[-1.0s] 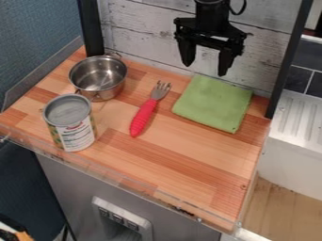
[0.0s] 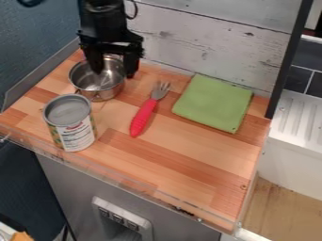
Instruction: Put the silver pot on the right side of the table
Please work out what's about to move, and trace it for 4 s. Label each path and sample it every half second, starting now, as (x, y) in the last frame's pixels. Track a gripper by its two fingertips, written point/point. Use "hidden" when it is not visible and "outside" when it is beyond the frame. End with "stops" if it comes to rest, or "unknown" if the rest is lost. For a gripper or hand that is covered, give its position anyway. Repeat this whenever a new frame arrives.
silver pot: (98, 77) (98, 77) (98, 77) (97, 72) (116, 72) (158, 93) (182, 149) (175, 153) (176, 154)
black robot gripper: (98, 72)/(130, 77) (104, 81)/(133, 88) (114, 87)/(131, 93) (118, 77)/(128, 81) (139, 76)/(145, 79) (182, 100)/(188, 103) (207, 165)/(215, 170) (195, 171)/(208, 179) (179, 153)/(211, 168)

